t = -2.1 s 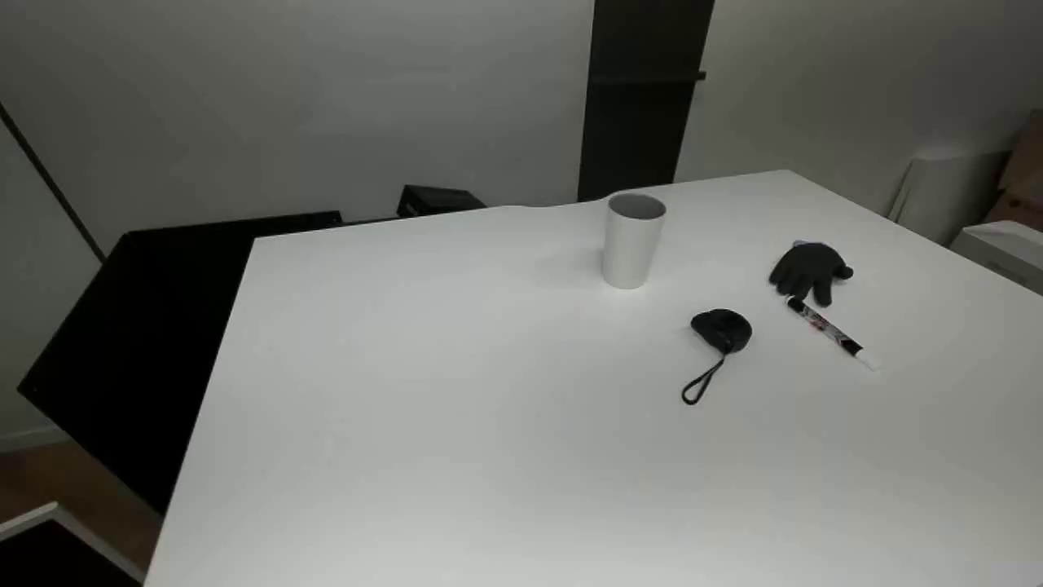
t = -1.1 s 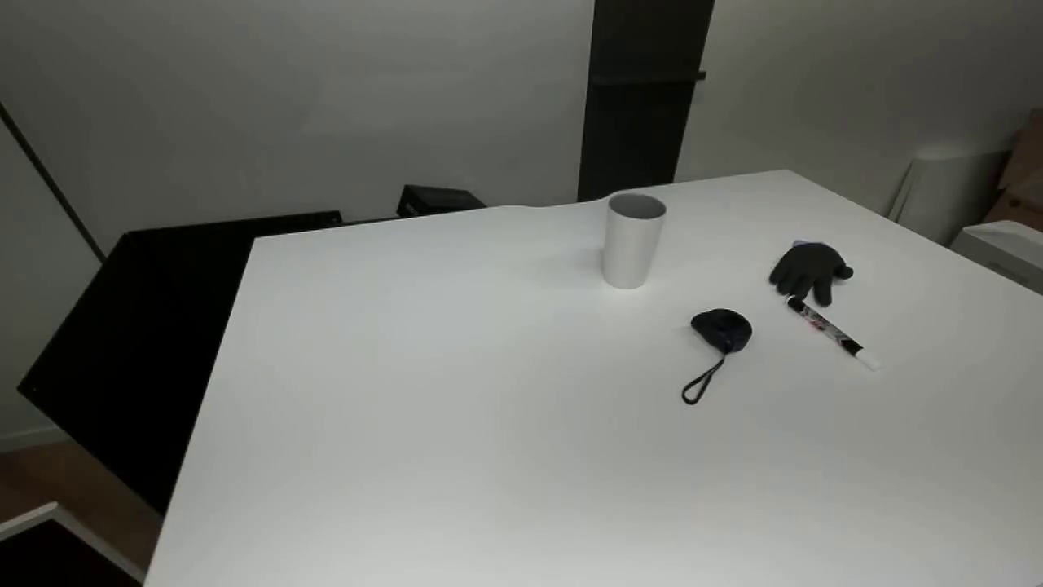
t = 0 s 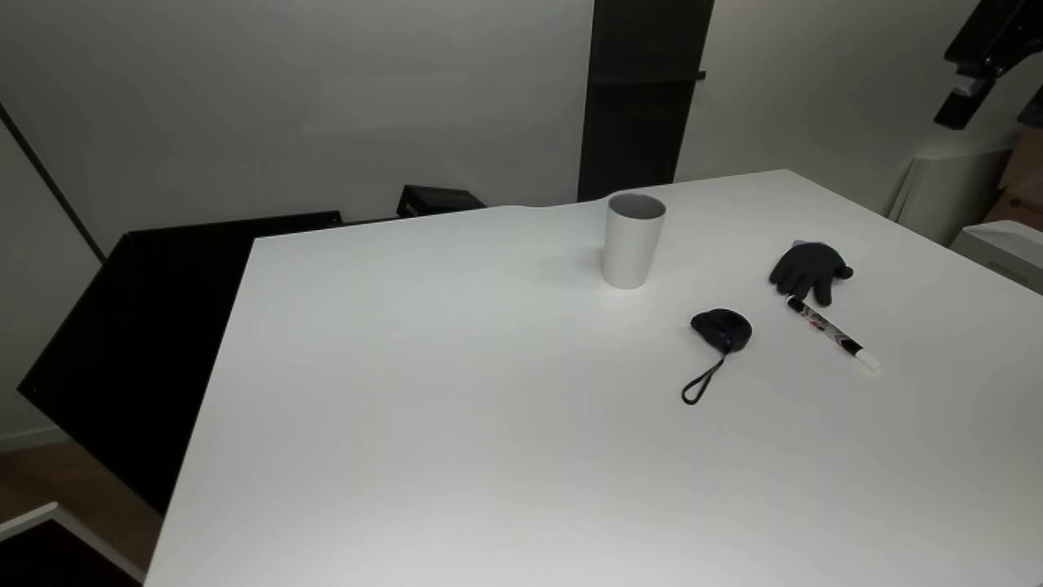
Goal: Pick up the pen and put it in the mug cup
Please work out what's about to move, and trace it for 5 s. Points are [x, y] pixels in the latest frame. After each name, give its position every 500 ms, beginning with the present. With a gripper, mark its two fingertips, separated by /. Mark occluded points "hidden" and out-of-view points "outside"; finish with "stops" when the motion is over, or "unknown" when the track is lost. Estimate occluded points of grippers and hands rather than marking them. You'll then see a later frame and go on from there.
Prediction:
gripper: [1029, 122]/[951, 125] [991, 158]/[925, 165] [965, 189]/[906, 200] [960, 205]/[903, 215] [960, 206]/[903, 217] [936, 243]/[882, 258] [911, 286]/[859, 301] [880, 308]/[830, 322] [878, 324]/[822, 333] [879, 339]/[823, 348] [870, 349]/[829, 355]

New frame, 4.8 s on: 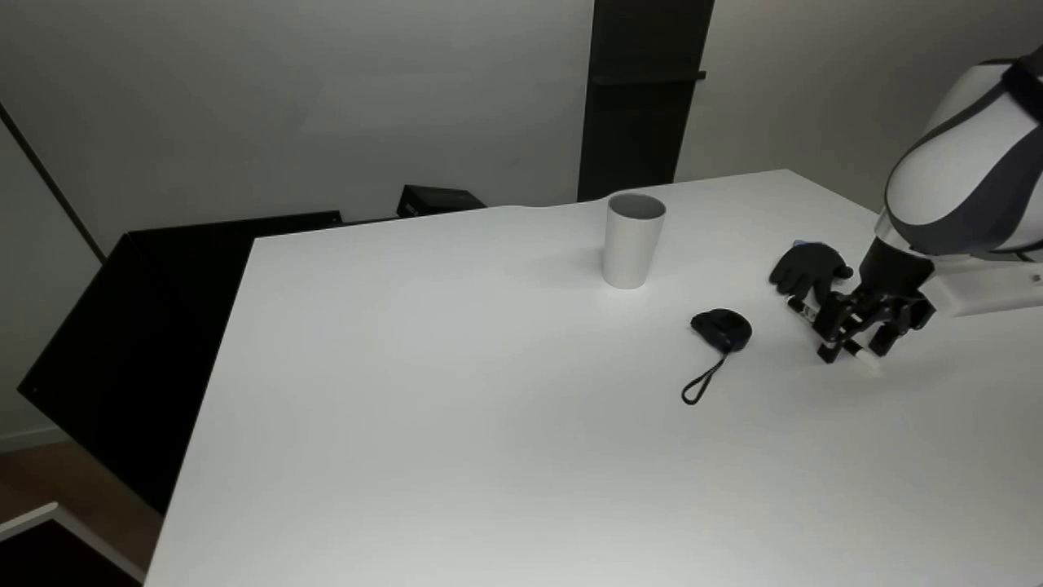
black marker pen with white cap: [834, 333] [838, 328] [855, 305] [864, 277] [843, 228] [822, 179] [787, 143] [716, 141] [671, 142] [655, 144] [649, 161]
gripper: [877, 348]/[827, 355] [867, 348]/[840, 352] [888, 346]/[868, 348] [887, 292]/[864, 291] [875, 220]/[851, 216] [843, 165]/[821, 158] [794, 150]/[775, 141] [717, 155]/[699, 145] [673, 149]/[655, 138] [664, 146]/[648, 134] [653, 164]/[638, 152]

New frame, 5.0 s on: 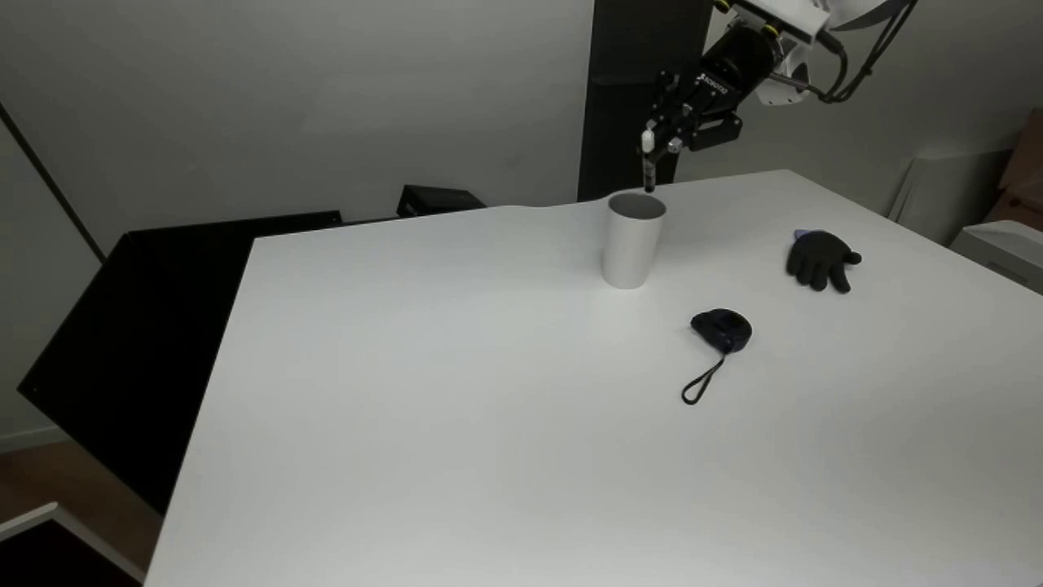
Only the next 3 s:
black marker pen with white cap: [649, 161] [647, 170] [652, 184] [652, 203] [638, 230] stops
gripper: [653, 164]/[638, 152] [647, 169]/[633, 158] [657, 184]/[644, 172] [658, 203]/[645, 192] [676, 198]/[640, 173] [708, 164]/[647, 138] [737, 144]/[670, 133]

